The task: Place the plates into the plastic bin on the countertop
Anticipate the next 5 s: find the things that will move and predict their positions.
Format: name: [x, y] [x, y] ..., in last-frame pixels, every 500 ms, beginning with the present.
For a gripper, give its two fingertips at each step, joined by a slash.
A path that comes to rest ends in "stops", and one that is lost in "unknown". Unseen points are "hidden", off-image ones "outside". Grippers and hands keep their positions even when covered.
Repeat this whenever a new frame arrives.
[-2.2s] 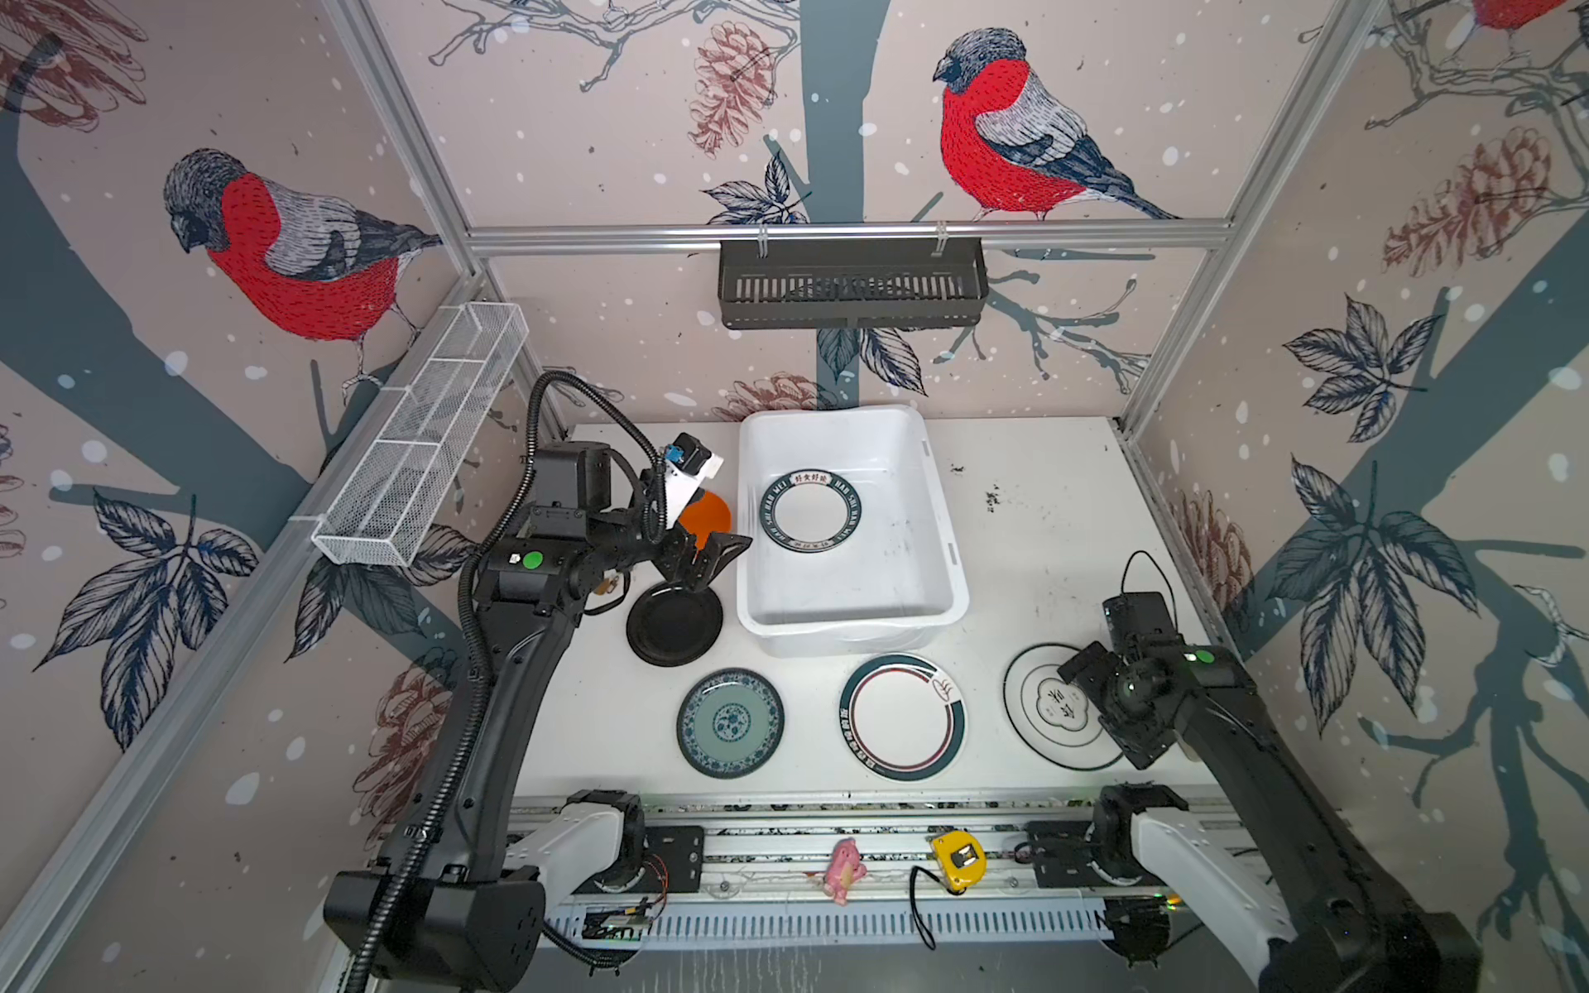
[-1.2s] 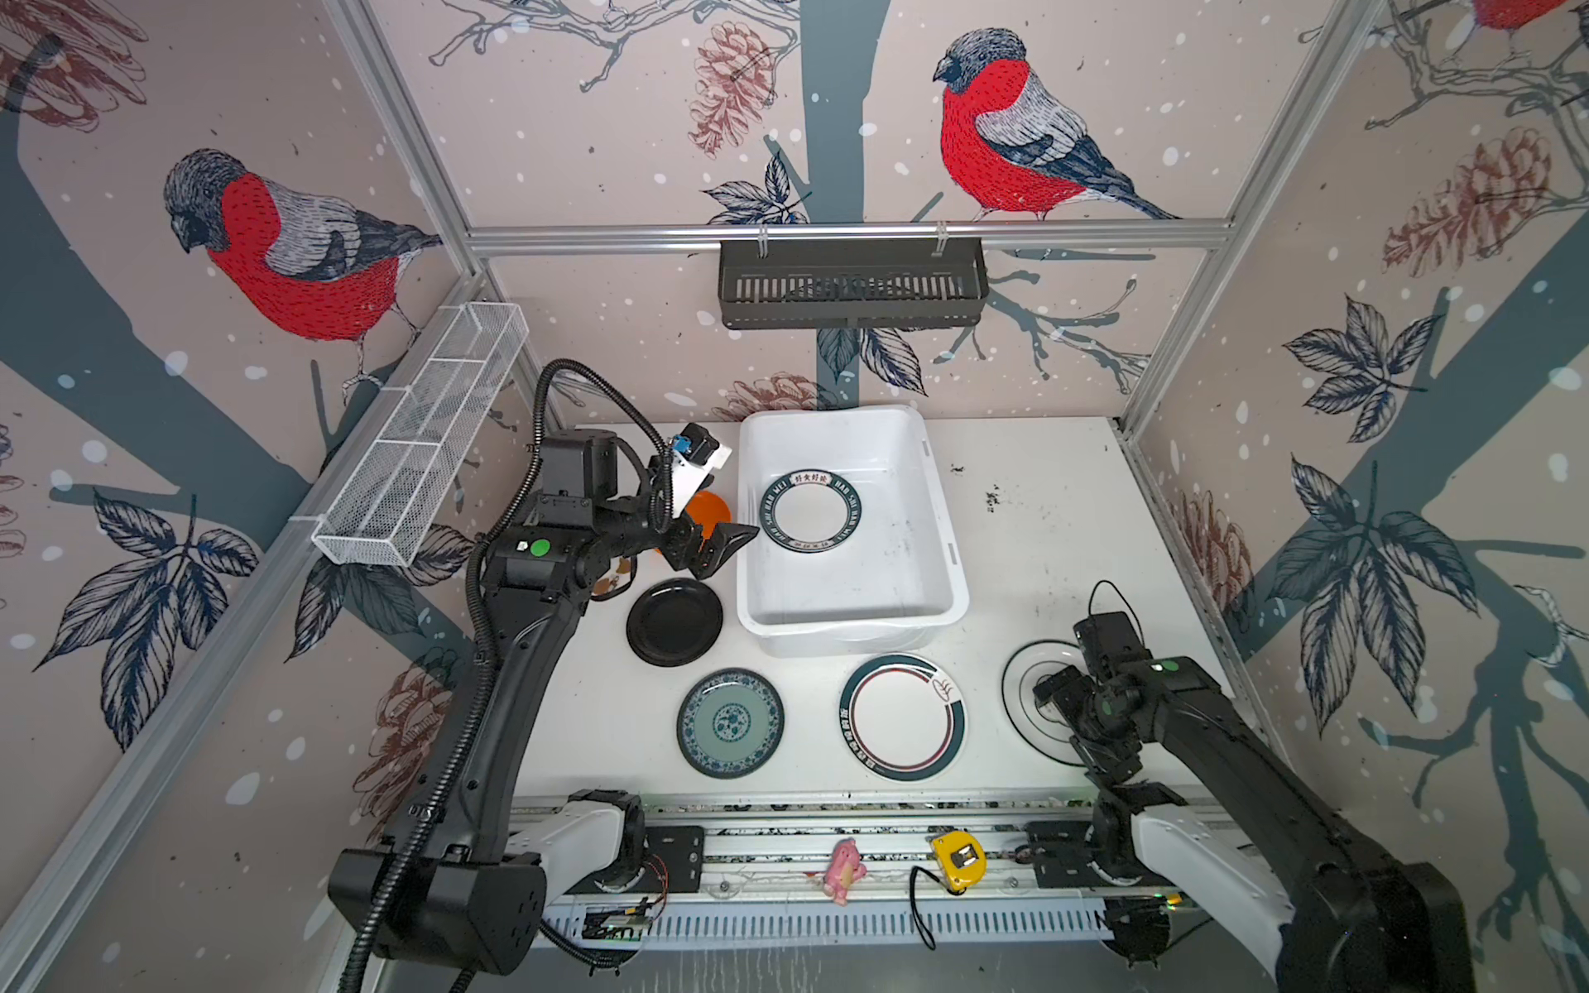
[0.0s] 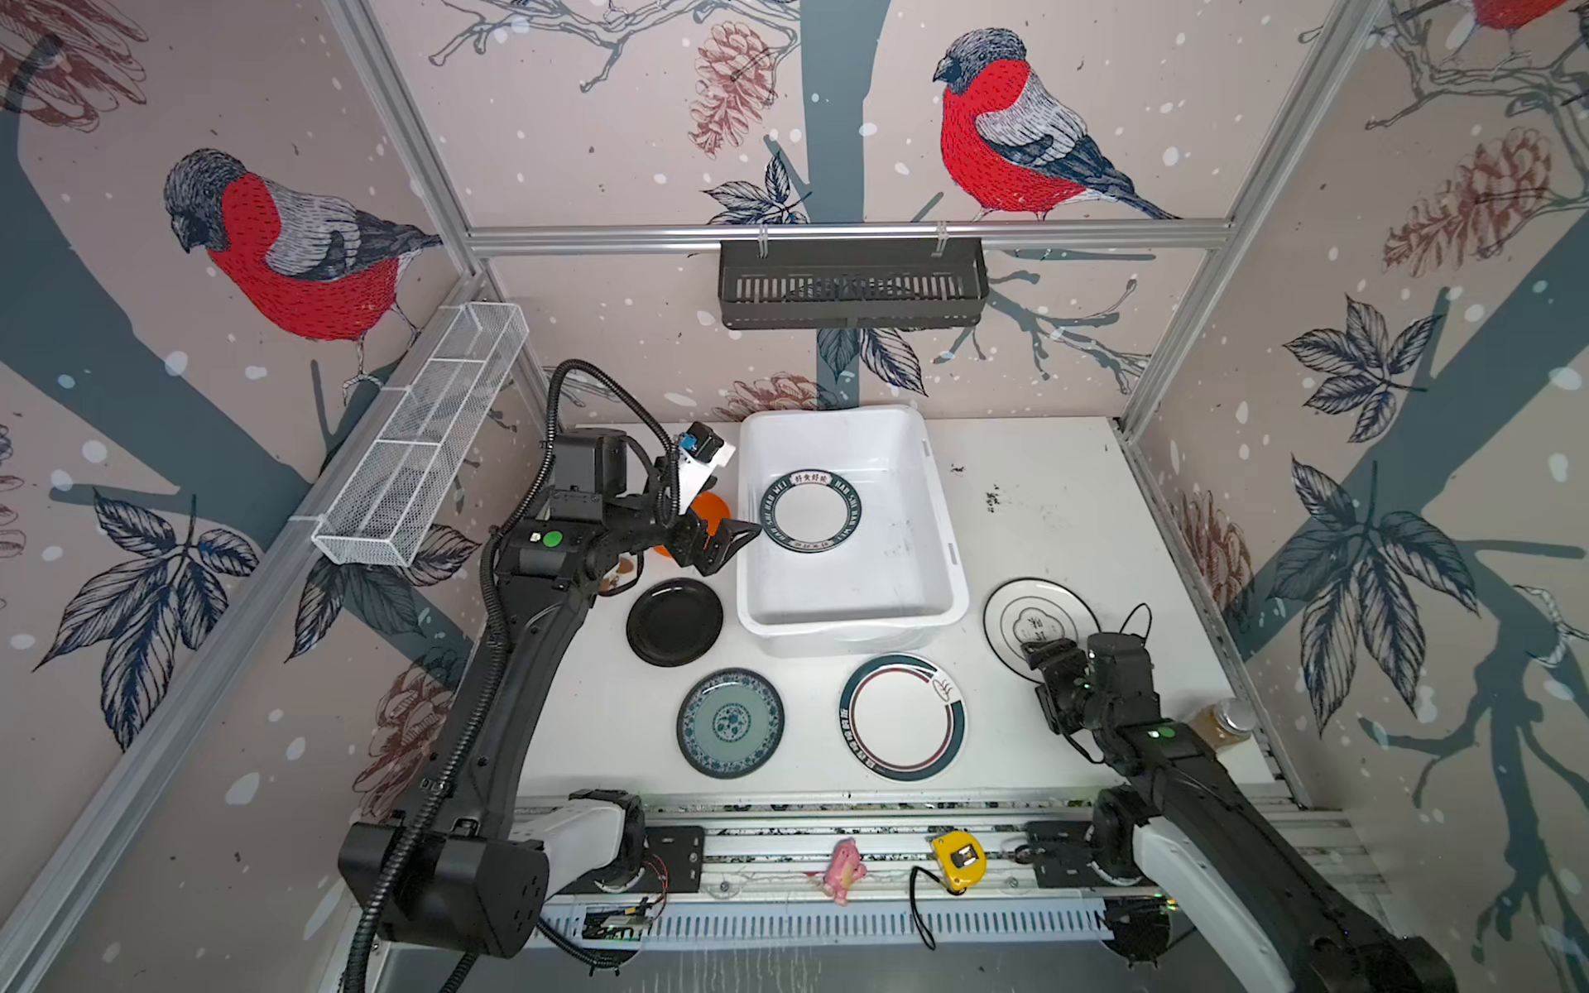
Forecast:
white plate with thin dark rim: [1043, 631] [1043, 623] [1043, 620] [1043, 618] [1042, 618] [1035, 616] [1042, 606] [1064, 573] [1076, 515] [984, 458] [884, 439]
robot's left gripper: [716, 481]/[758, 528] [718, 484]/[760, 529] [719, 487]/[761, 532] [720, 488]/[762, 533] [719, 487]/[762, 533] [719, 487]/[762, 533] [718, 486]/[761, 532] [716, 481]/[760, 526] [714, 477]/[758, 523] [706, 472]/[755, 515] [677, 464]/[736, 497]
robot's right gripper: [1027, 651]/[1040, 692] [1036, 656]/[1043, 683] [1043, 656]/[1047, 677] [1046, 659]/[1048, 673] [1049, 663]/[1051, 673] [1054, 665]/[1054, 668] [1058, 656]/[1058, 658] [1084, 624]/[1084, 627] [1103, 560]/[1103, 562] [1034, 484]/[1035, 486] [909, 458]/[910, 460]

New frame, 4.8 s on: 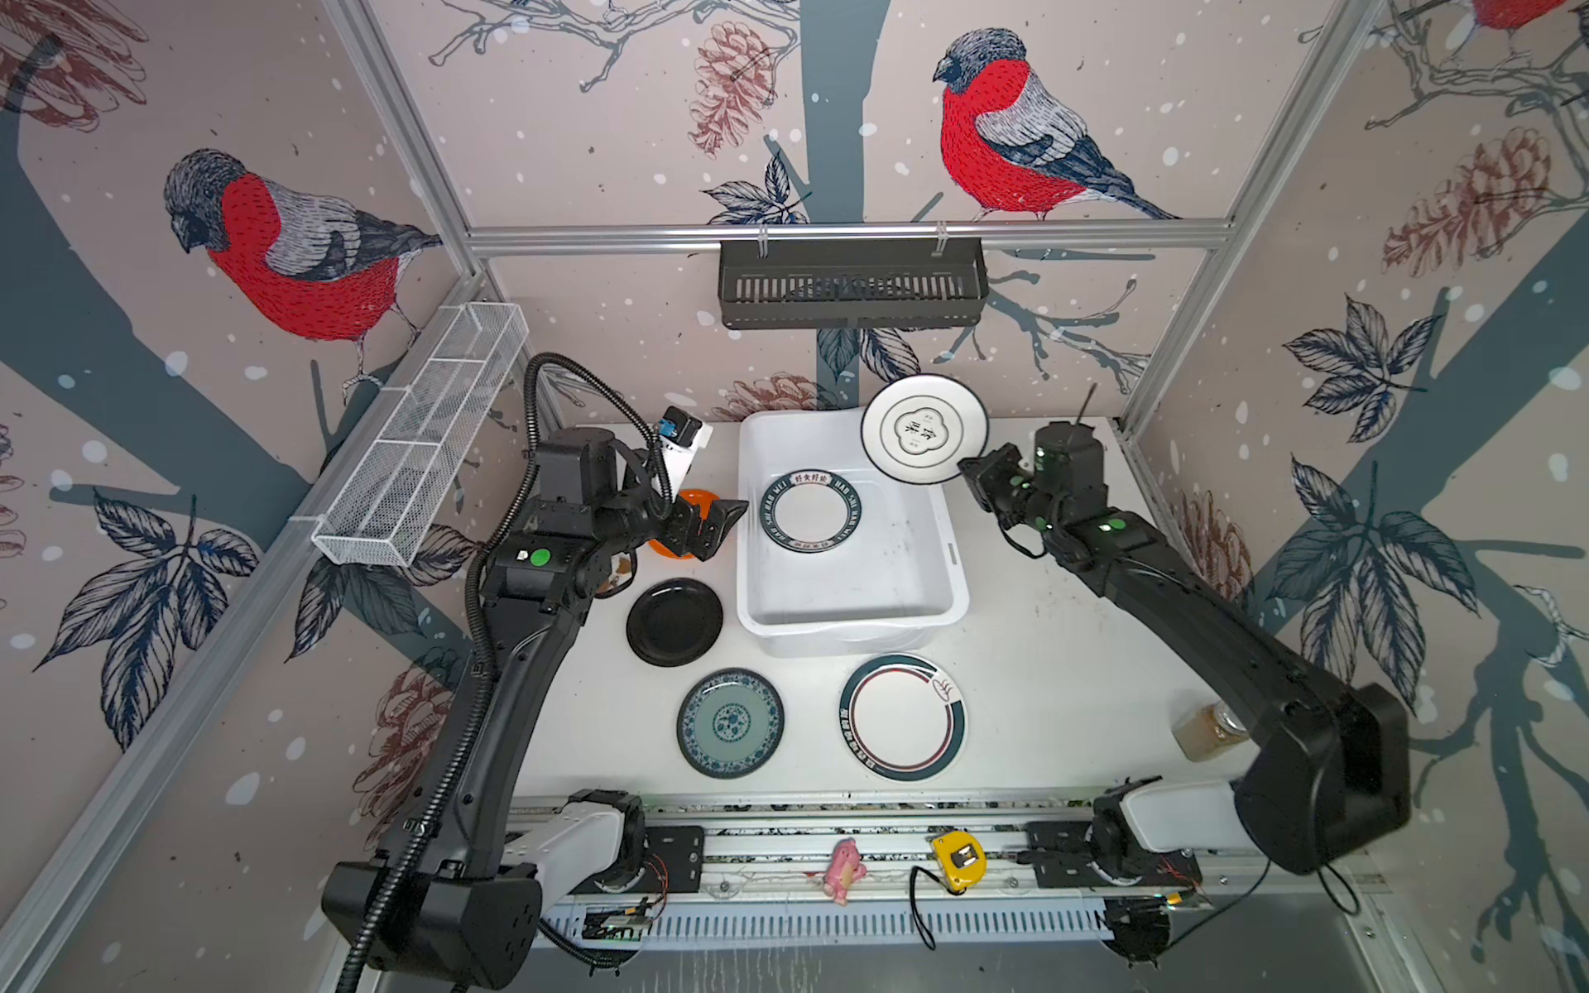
white plate with thin dark rim: [924, 429] [839, 449] [814, 482] [812, 500] stops
robot's right gripper: [961, 462]/[963, 464] [877, 470]/[878, 471] [849, 494]/[851, 495] [847, 507]/[849, 509] [847, 513]/[851, 516] [843, 515]/[852, 523] [839, 513]/[854, 524] [841, 501]/[857, 512] [873, 469]/[890, 477] [972, 577]/[990, 583] [980, 679]/[996, 691]

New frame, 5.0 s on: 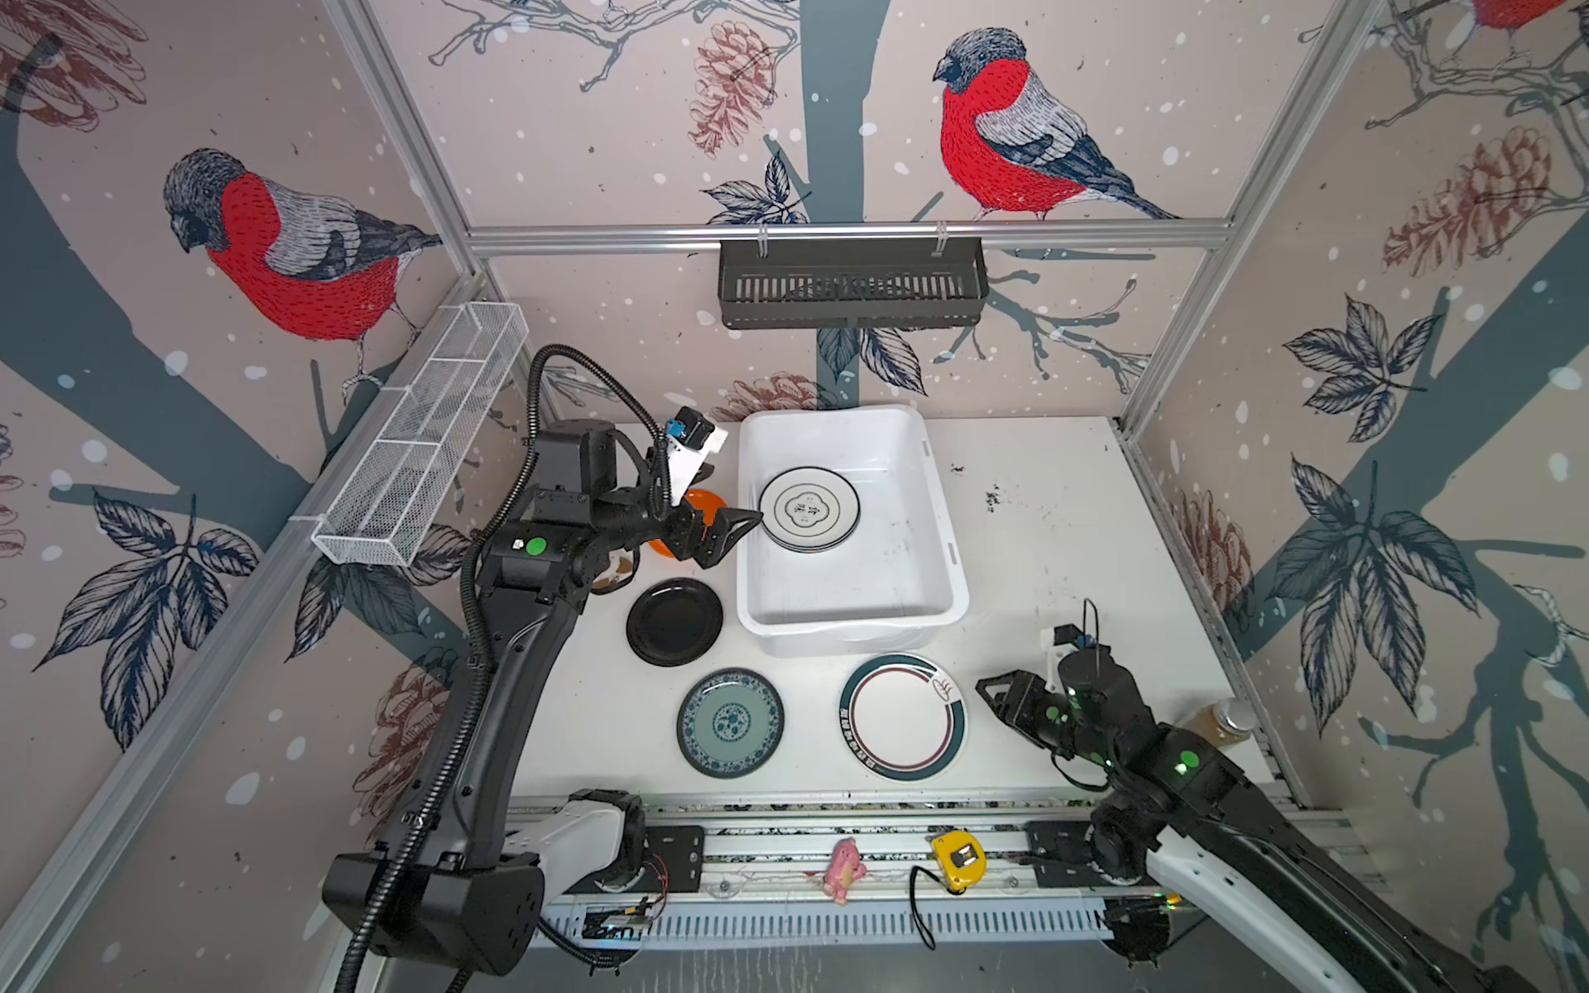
robot's left gripper: [714, 470]/[759, 515] [723, 483]/[764, 528] [725, 489]/[766, 534] [725, 491]/[766, 535] [725, 500]/[765, 543] [725, 502]/[766, 544] [725, 502]/[766, 544] [725, 499]/[766, 539] [726, 493]/[767, 531] [724, 487]/[767, 523] [719, 479]/[764, 514]
robot's right gripper: [979, 685]/[995, 697] [970, 709]/[986, 722] [960, 714]/[975, 726] [951, 715]/[966, 725] stops

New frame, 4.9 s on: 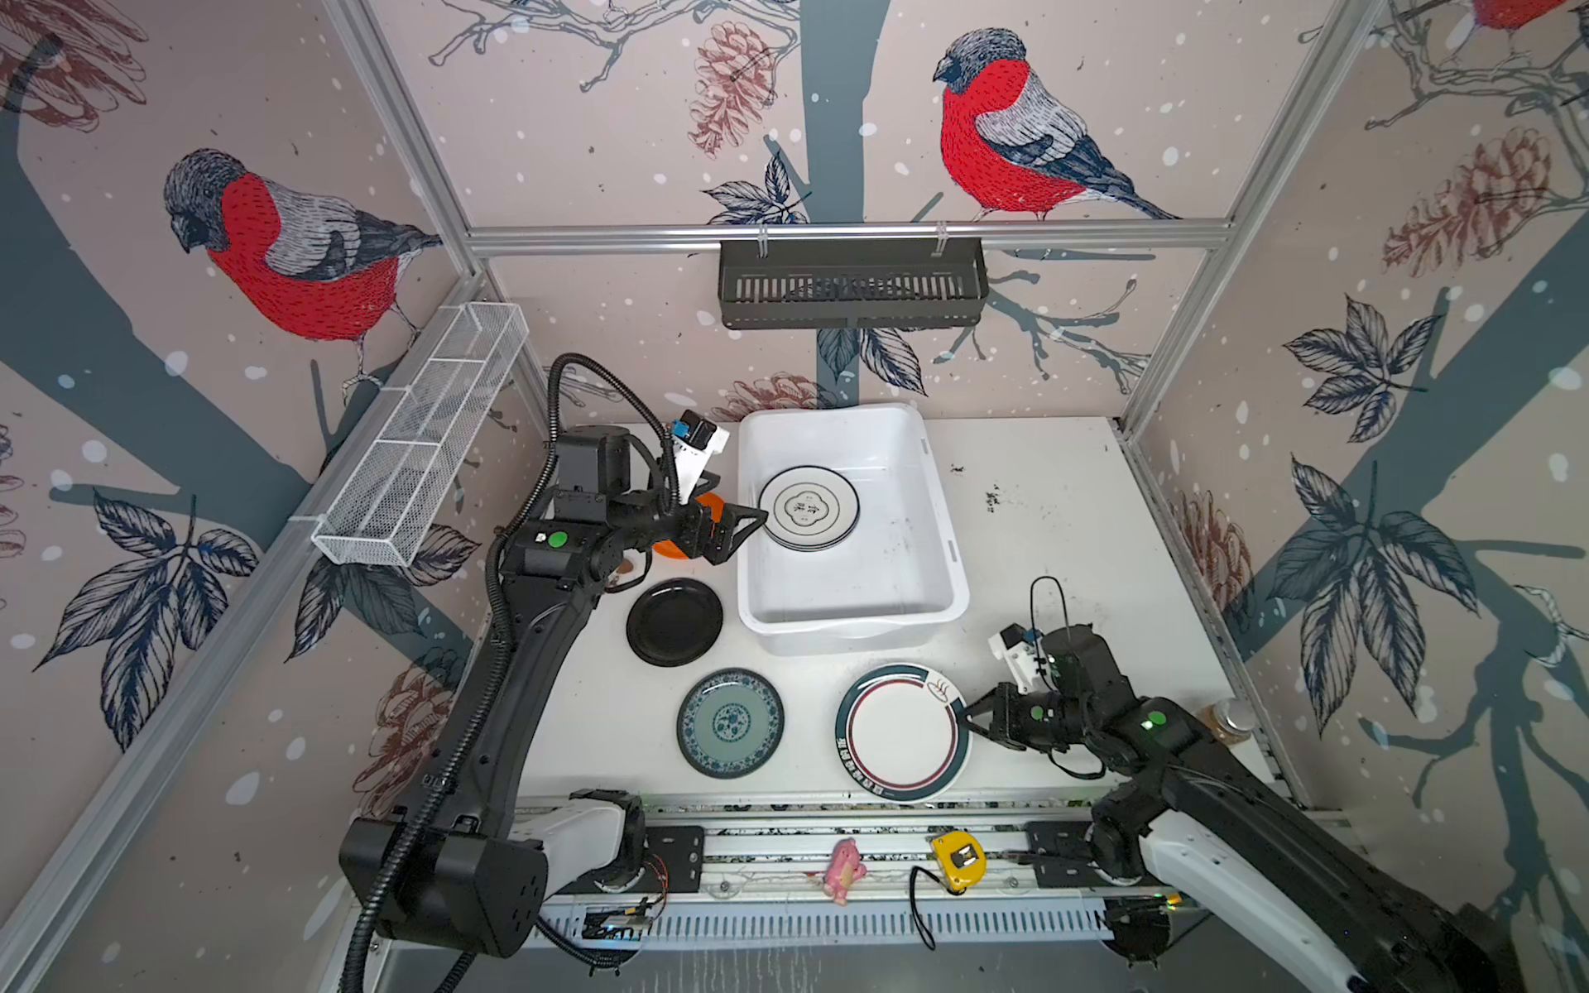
white plate with green and red rim: [901, 732] [899, 735] [881, 681] [864, 598] [844, 517] [826, 483] [817, 486] [812, 498] stops
robot's right gripper: [958, 718]/[960, 719] [956, 718]/[958, 718] [946, 689]/[947, 690] [922, 579]/[923, 579] [900, 490]/[901, 491] [869, 480]/[871, 481] [858, 477]/[860, 478] [855, 492]/[857, 493] stops

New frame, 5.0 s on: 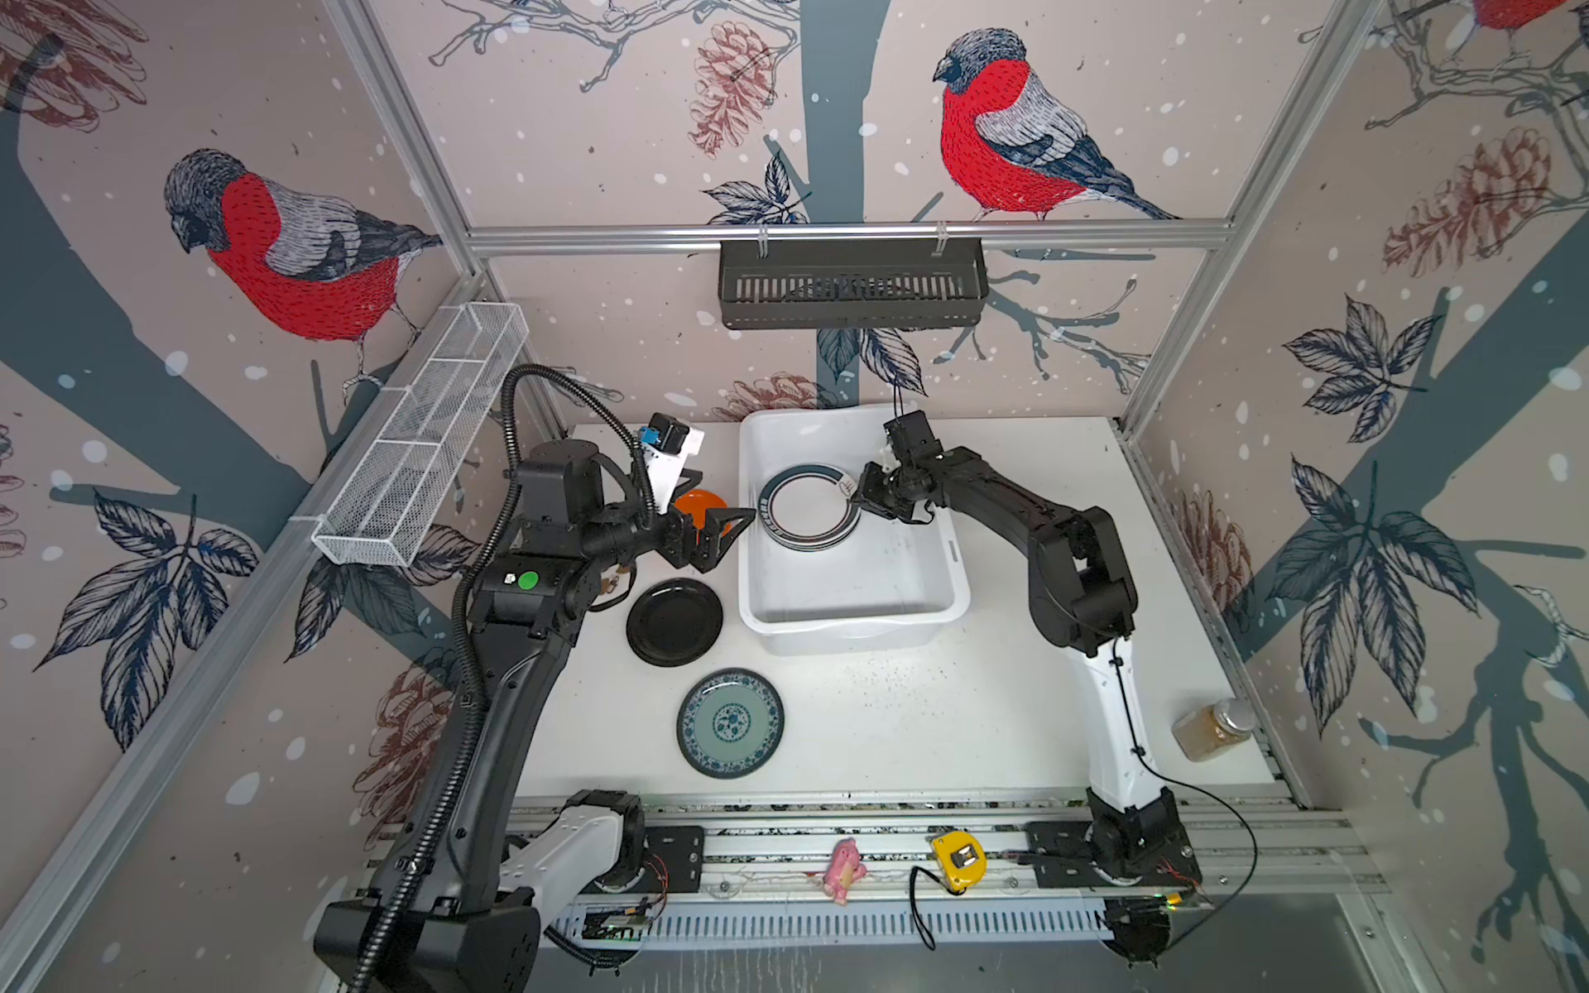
robot's left gripper: [702, 475]/[752, 512] [701, 475]/[752, 512] [701, 473]/[751, 511] [702, 472]/[752, 510] [702, 473]/[752, 510] [702, 473]/[752, 511] [697, 473]/[748, 512] [680, 494]/[734, 536] [669, 530]/[721, 578] [670, 596]/[711, 653] [670, 657]/[699, 705]
robot's right gripper: [850, 500]/[860, 504] [839, 497]/[848, 500] [810, 557]/[819, 557] [806, 572]/[816, 572] [810, 558]/[821, 558] [813, 550]/[824, 550] [814, 537]/[828, 537] [820, 494]/[837, 493] [883, 513]/[902, 512] [883, 592]/[899, 588] [861, 636]/[876, 631]

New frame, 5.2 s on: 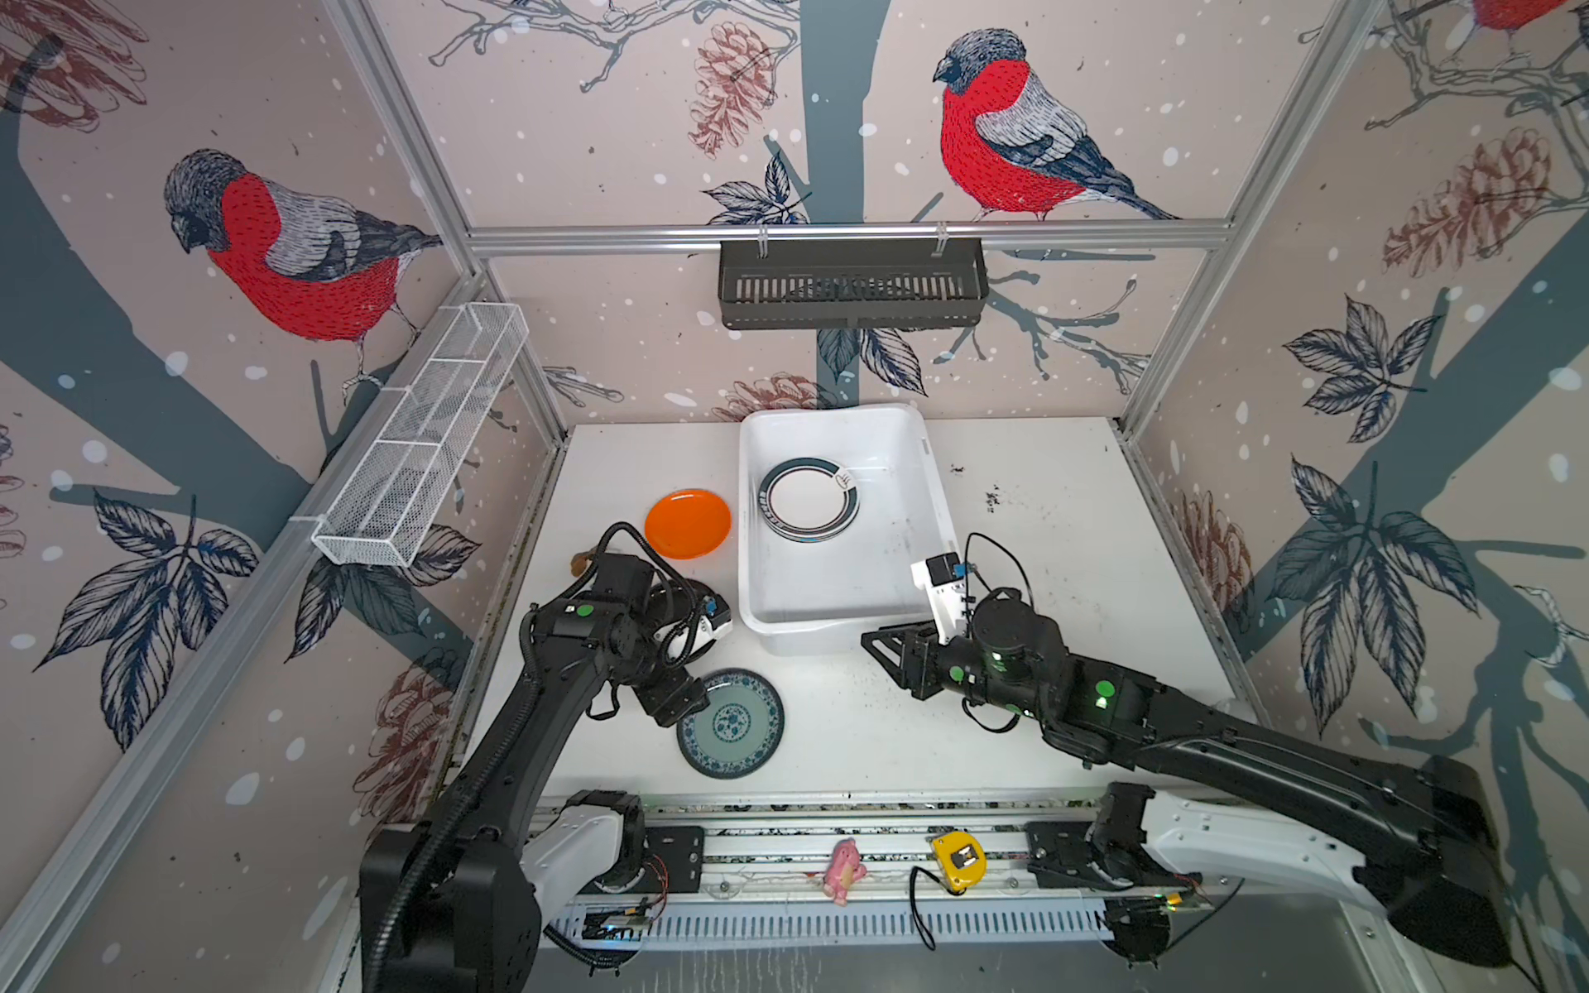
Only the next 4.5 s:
robot's left gripper: [678, 662]/[705, 704] [666, 673]/[691, 700] [672, 680]/[688, 701] [679, 693]/[693, 714] [690, 695]/[701, 715] stops

